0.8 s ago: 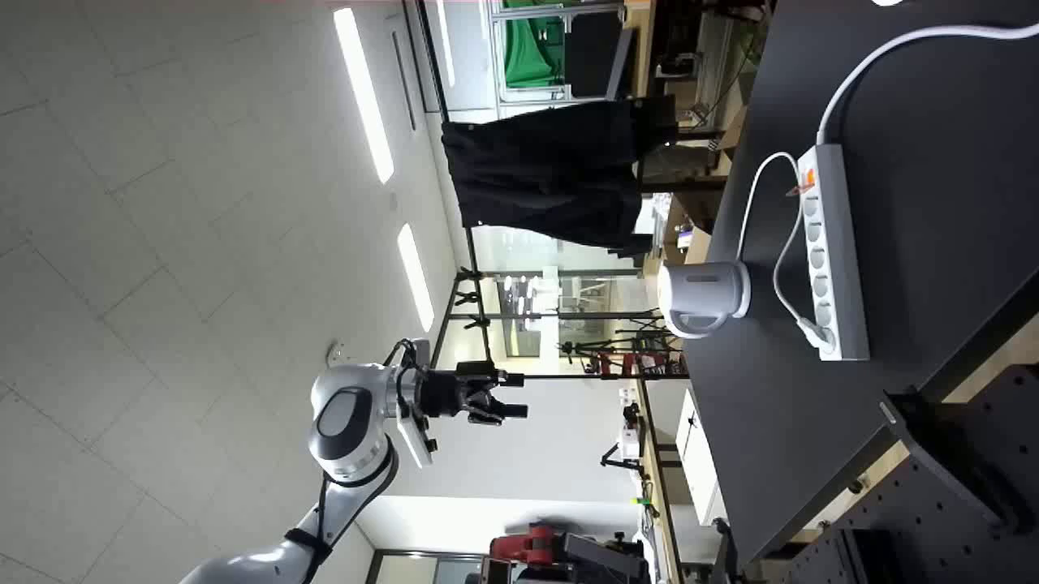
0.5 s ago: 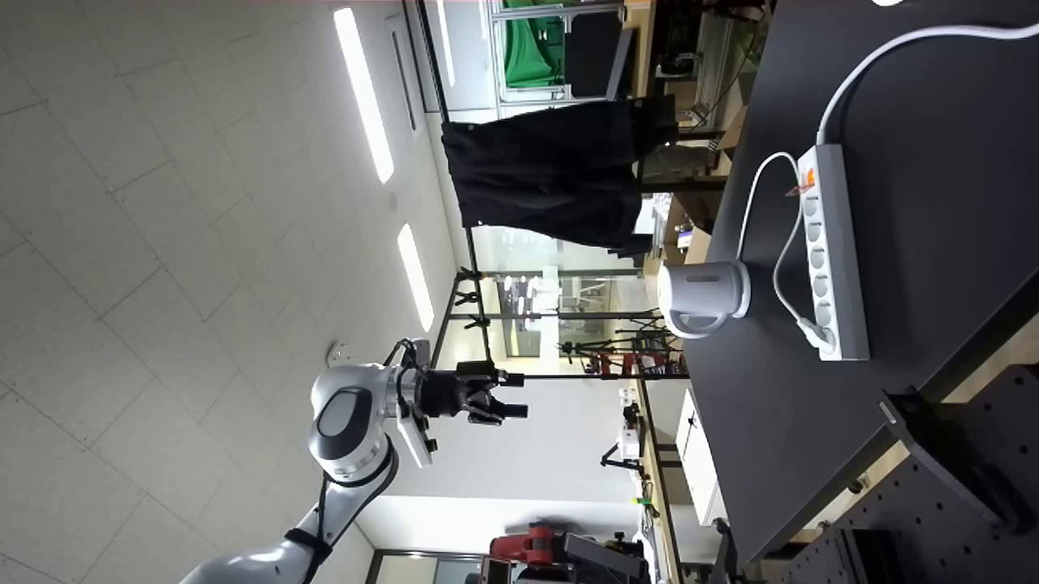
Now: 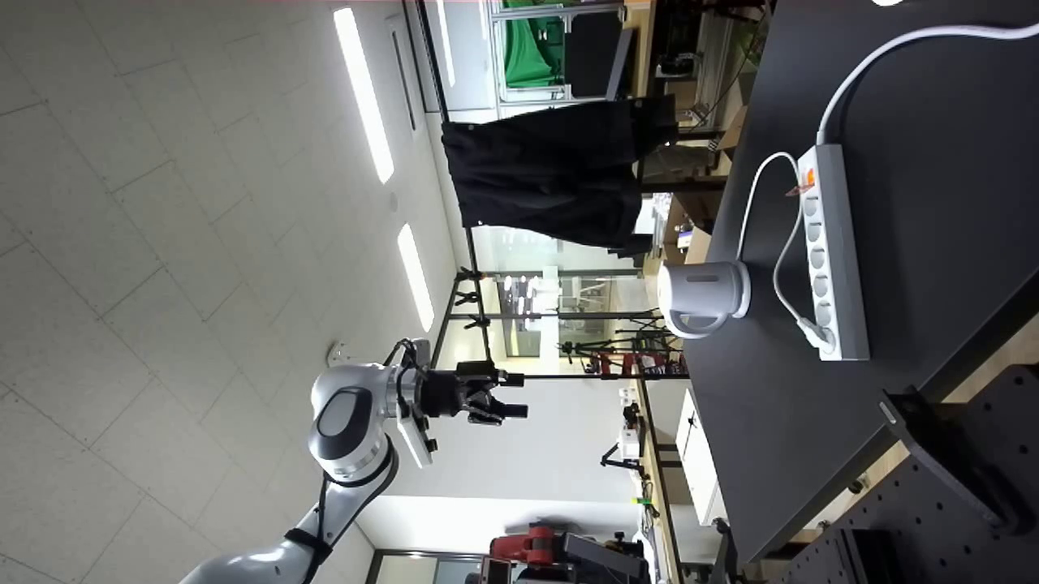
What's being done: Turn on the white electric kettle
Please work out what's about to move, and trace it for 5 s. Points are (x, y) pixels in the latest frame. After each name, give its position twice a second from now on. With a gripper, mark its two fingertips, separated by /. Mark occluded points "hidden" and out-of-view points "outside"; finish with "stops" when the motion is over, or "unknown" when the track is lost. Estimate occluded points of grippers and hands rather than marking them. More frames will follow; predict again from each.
gripper: (524, 380)/(527, 410) (524, 380)/(527, 410) (527, 345)/(530, 373) (566, 285)/(564, 311) (593, 265)/(589, 288) (592, 299)/(591, 308) (595, 304)/(594, 307) (596, 297)/(596, 297) (614, 284)/(614, 284) (626, 311)/(626, 311) (635, 318)/(635, 319)

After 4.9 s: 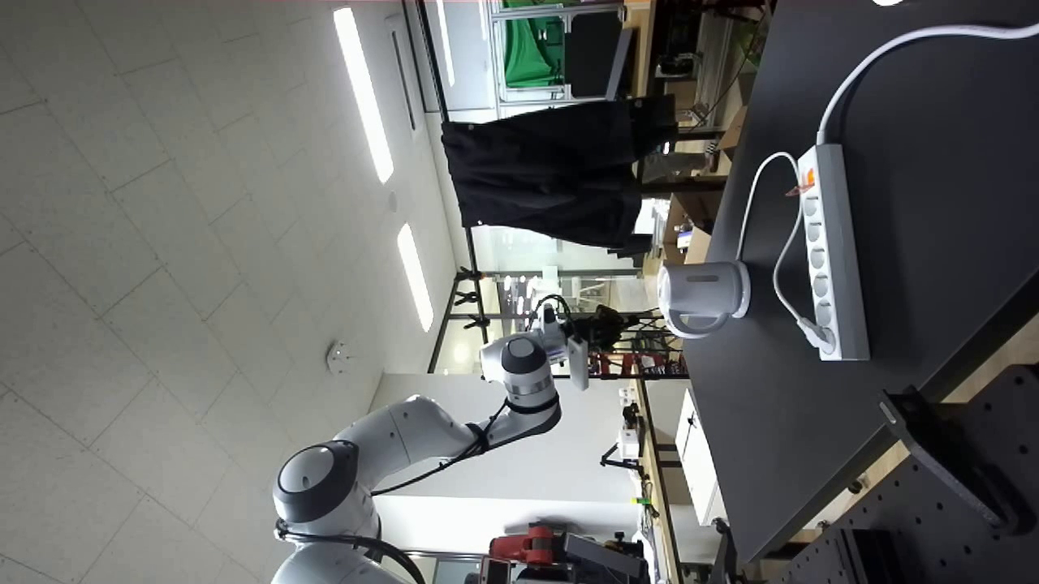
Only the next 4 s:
gripper: (636, 319)/(636, 320) (635, 317)/(635, 318) (635, 318)/(635, 318) (647, 327)/(647, 327) (658, 326)/(657, 326) (662, 324)/(662, 325) (663, 322)/(663, 322) (664, 321)/(664, 321) (653, 309)/(653, 309)

